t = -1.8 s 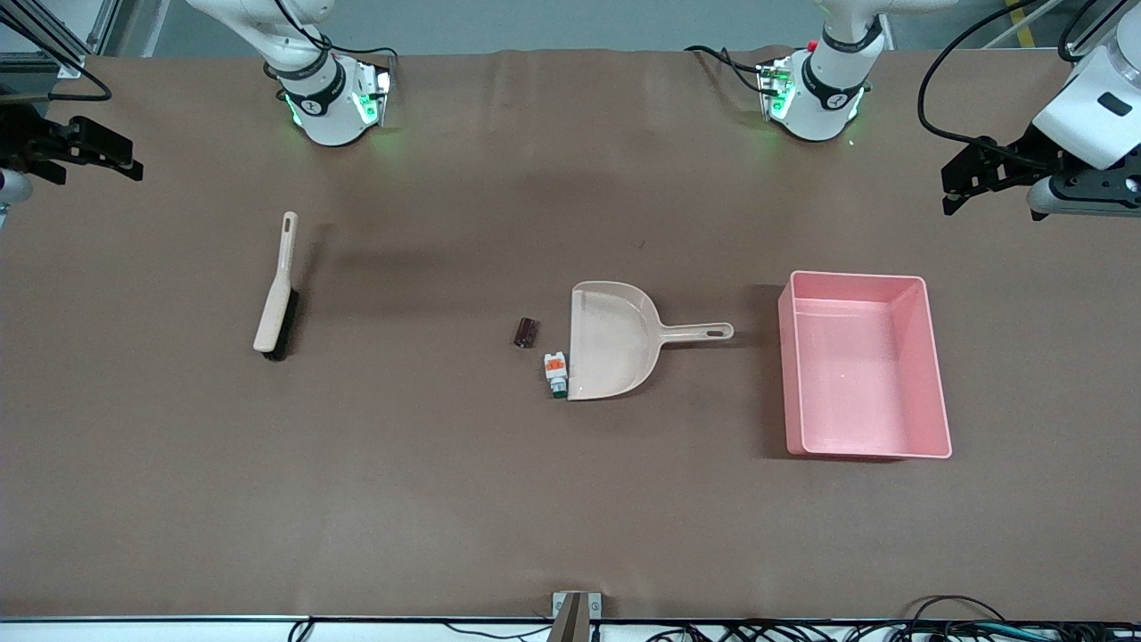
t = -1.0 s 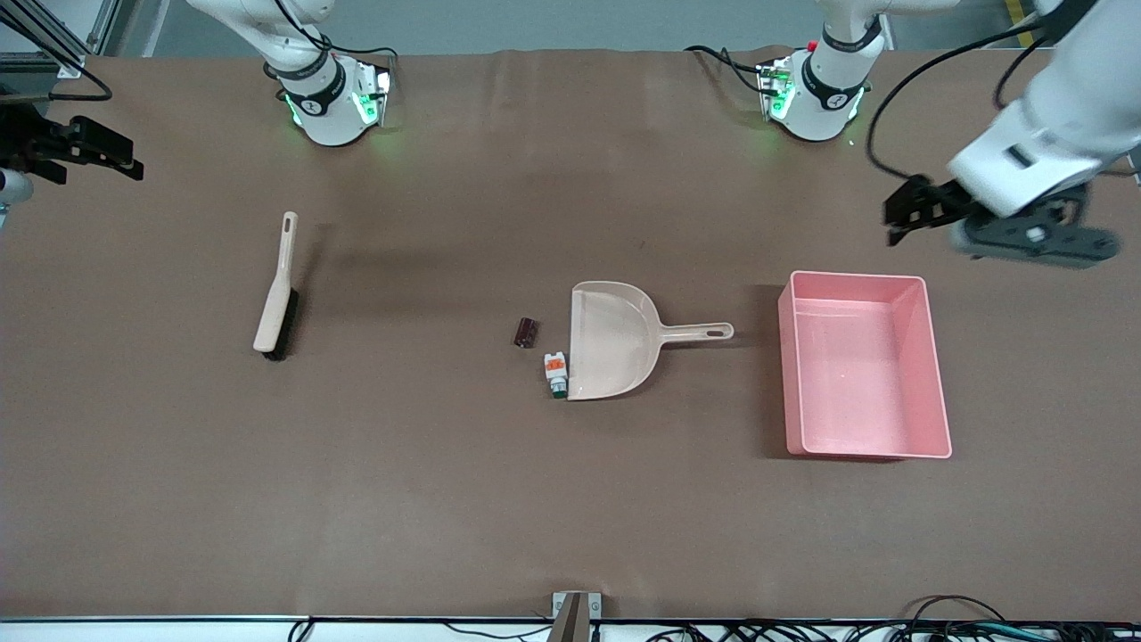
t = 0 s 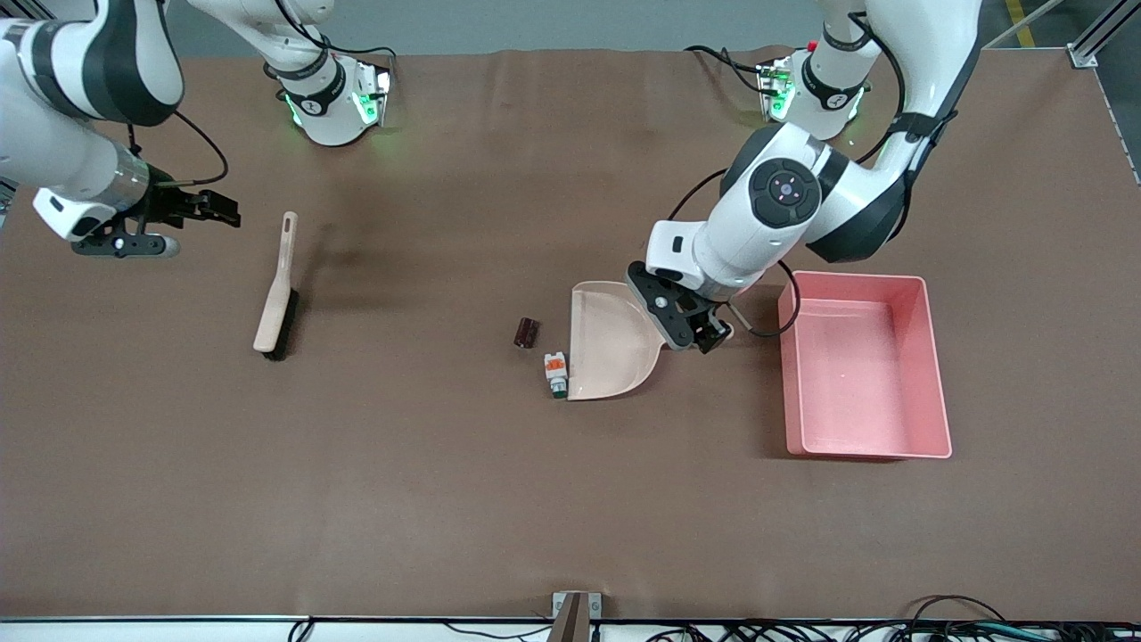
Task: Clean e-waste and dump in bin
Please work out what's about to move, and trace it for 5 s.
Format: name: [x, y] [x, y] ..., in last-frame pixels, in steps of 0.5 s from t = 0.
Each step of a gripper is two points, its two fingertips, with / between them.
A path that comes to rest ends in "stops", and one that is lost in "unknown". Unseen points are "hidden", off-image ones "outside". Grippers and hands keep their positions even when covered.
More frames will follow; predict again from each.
beige hand brush: [278, 294] [278, 294] [278, 294] [278, 294] [280, 294] [283, 295] [283, 296] [298, 313] [381, 320] [459, 309] [476, 329]
robot's left gripper: [654, 297]/[685, 342] [665, 309]/[679, 350] [678, 324]/[685, 362] [677, 319]/[680, 354] [671, 320]/[674, 352] [669, 323]/[669, 350] [660, 320]/[660, 343] [665, 326]/[665, 344] [665, 328]/[665, 344] [666, 328]/[667, 344] [674, 332]/[675, 348]
robot's right gripper: [183, 222]/[236, 221] [228, 233]/[275, 233] [247, 244]/[291, 244] [264, 252]/[301, 252] [273, 253]/[297, 253] [283, 254]/[295, 253] [287, 253]/[299, 254] [300, 266]/[312, 267] [381, 275]/[394, 276] [466, 264]/[478, 266] [478, 293]/[491, 294]

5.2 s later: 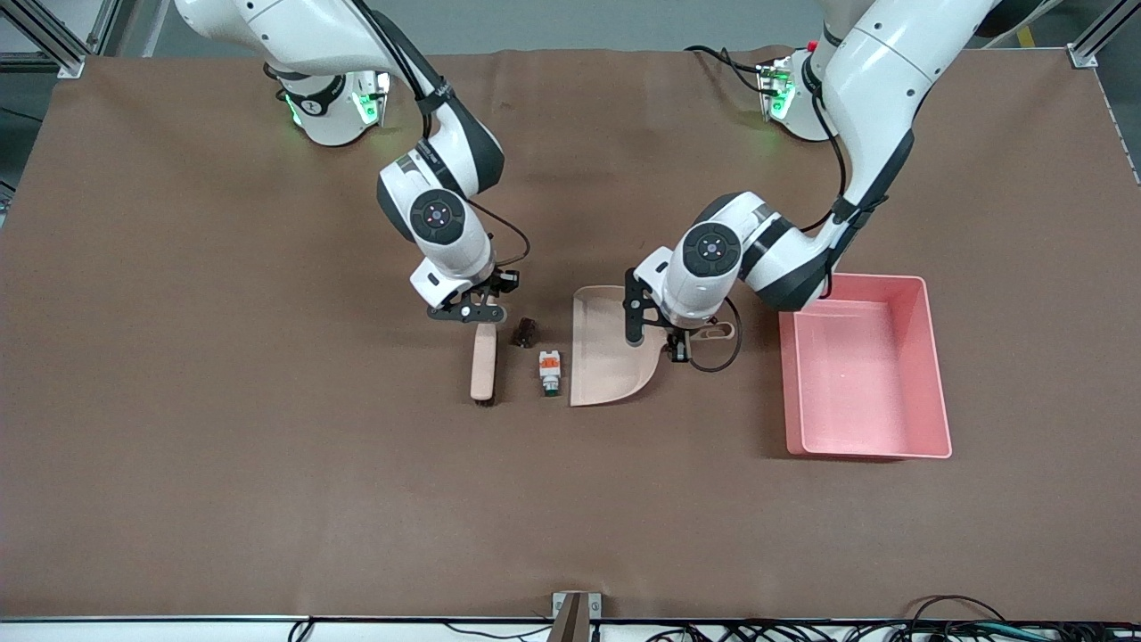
beige hand brush: [485, 339] [518, 328] [550, 317] [583, 294] [550, 298] [457, 301] [353, 298] [287, 301] [276, 292] stops
beige dustpan: [624, 342] [617, 342] [611, 342] [610, 343] [607, 351] [601, 365] [612, 384] [695, 416] [837, 430] [927, 422] [962, 404]
small dark electronic component: [526, 332] [551, 329] [577, 326] [609, 306] [609, 316] [603, 329] [613, 344] [689, 368] [819, 378] [906, 374] [947, 360]
white, orange and green push-button switch: [549, 373] [564, 371] [580, 370] [600, 367] [598, 373] [592, 388] [604, 408] [695, 441] [841, 453] [936, 443] [971, 423]
robot's left gripper: [668, 332]/[669, 348] [659, 334]/[659, 350] [658, 335]/[658, 351] [659, 335]/[659, 351] [657, 346]/[658, 362] [638, 351]/[639, 368] [664, 371]/[667, 390] [752, 393]/[759, 413] [892, 402]/[902, 424] [985, 397]/[996, 417] [1020, 383]/[1029, 403]
robot's right gripper: [482, 292]/[496, 292] [505, 276]/[518, 275] [535, 281]/[548, 279] [576, 245]/[589, 243] [546, 250]/[560, 248] [463, 261]/[477, 264] [349, 252]/[361, 255] [290, 257]/[303, 258] [279, 249]/[292, 251] [253, 253]/[295, 259] [188, 265]/[239, 274]

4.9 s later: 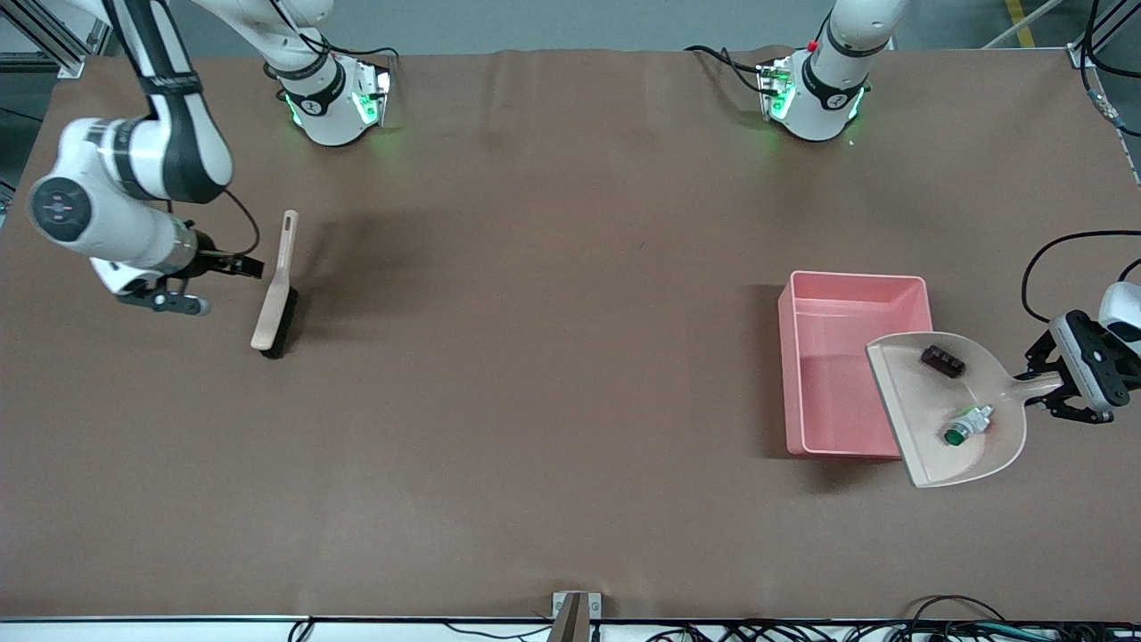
beige dustpan: [959, 405] [975, 399] [975, 388] [969, 375] [963, 363] [955, 354] [932, 378] [785, 385] [663, 370] [616, 350] [606, 345]
small dark electronic component: [943, 360] [965, 356] [963, 351] [908, 370] [854, 389] [804, 407] [804, 407] hidden [804, 407] stops
white, orange and green push-button switch: [968, 424] [986, 419] [980, 409] [929, 400] [879, 392] [831, 382] [809, 364] hidden [806, 362] stops
robot's left gripper: [1014, 384]/[1023, 404] [1037, 379]/[1045, 399] [1039, 371]/[1045, 390] [1016, 355]/[1023, 374] [1011, 342]/[1017, 362] [1021, 327]/[1027, 347] [1008, 344]/[1017, 364] [837, 354]/[846, 374] [705, 344]/[709, 362] [660, 338]/[661, 355] [650, 334]/[650, 350]
robot's right gripper: [207, 264]/[256, 273] [100, 259]/[164, 271] [39, 239]/[111, 249] [19, 227]/[91, 235] [30, 224]/[102, 230] [30, 221]/[102, 227] [31, 215]/[102, 222] [37, 212]/[108, 218] [33, 211]/[103, 218] stops

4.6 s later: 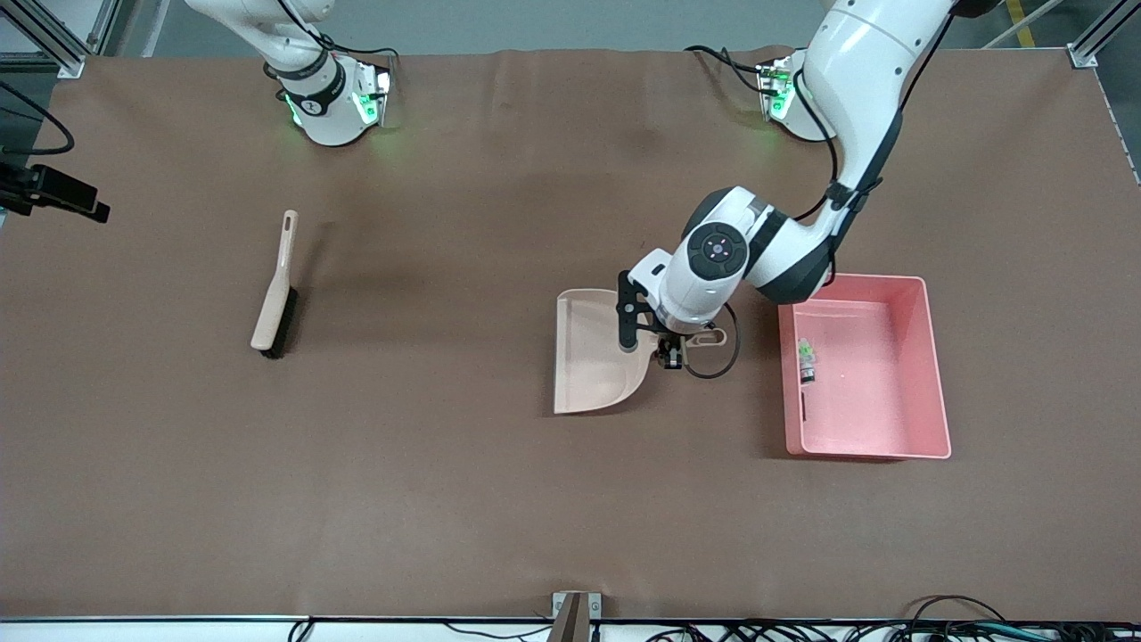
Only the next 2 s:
robot's left gripper: [657, 338]/[658, 354] [650, 334]/[650, 350] [641, 316]/[648, 357] [672, 292]/[717, 329] [845, 270]/[921, 293]

